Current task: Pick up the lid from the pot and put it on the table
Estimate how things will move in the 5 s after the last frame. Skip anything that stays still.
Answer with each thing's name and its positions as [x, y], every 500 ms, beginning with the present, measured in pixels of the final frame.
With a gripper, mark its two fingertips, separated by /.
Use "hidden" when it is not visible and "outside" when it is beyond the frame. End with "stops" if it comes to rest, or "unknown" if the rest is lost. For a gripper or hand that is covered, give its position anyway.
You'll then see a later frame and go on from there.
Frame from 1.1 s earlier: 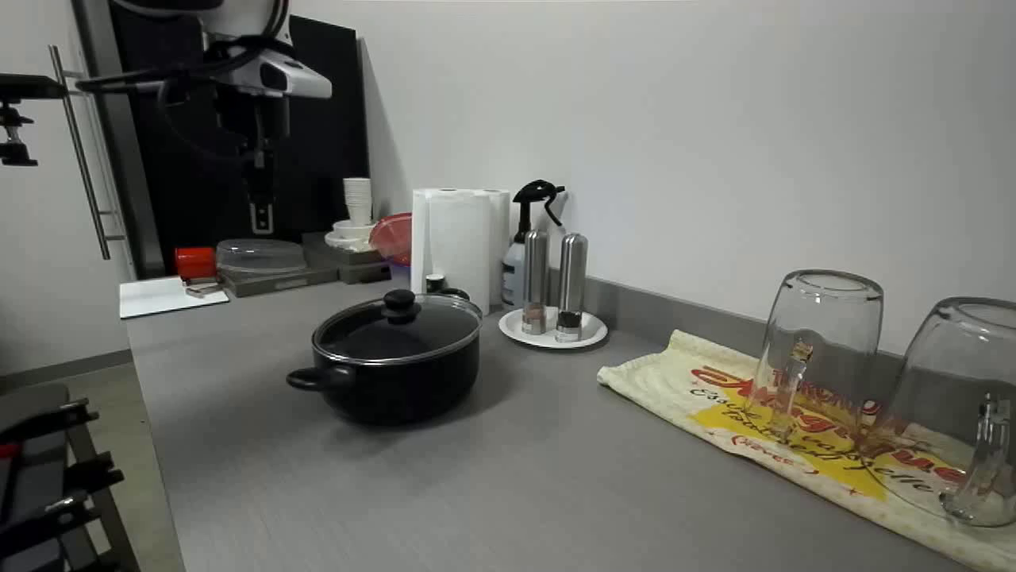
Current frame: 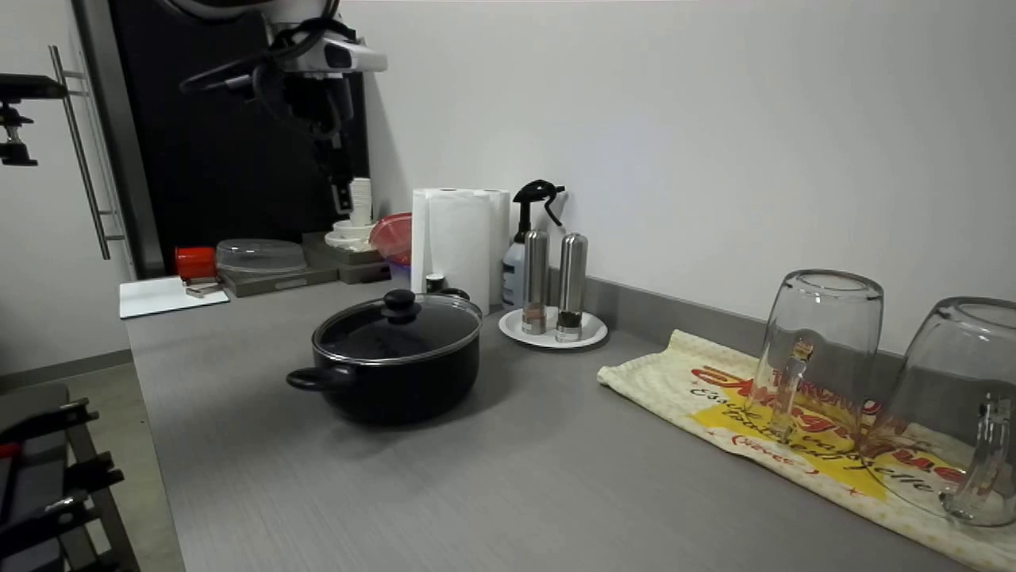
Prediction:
glass pot lid with black knob: [397, 327] [397, 327] [397, 327] [397, 327] [397, 327] [398, 327] [398, 322] [398, 302] [397, 282] [364, 278] [323, 285]
gripper: [346, 213]/[335, 200] [422, 238]/[409, 228] [429, 286]/[421, 274] [412, 298]/[405, 284] [399, 305]/[395, 289] [392, 316]/[390, 305] [392, 314]/[390, 305] [403, 295]/[398, 287] [396, 272]/[389, 266] [364, 262]/[354, 257] [326, 272]/[312, 267]

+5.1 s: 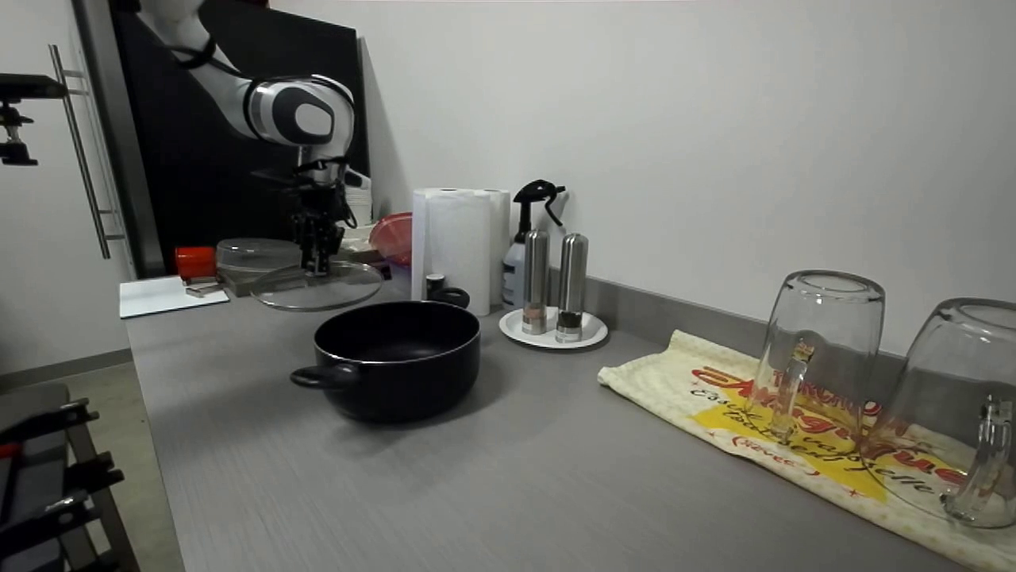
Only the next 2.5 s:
glass pot lid with black knob: [317, 286] [312, 310] [306, 334] stops
gripper: [321, 275]/[308, 270] [304, 309]/[287, 305] [312, 320]/[295, 317] [314, 321]/[297, 318] stops

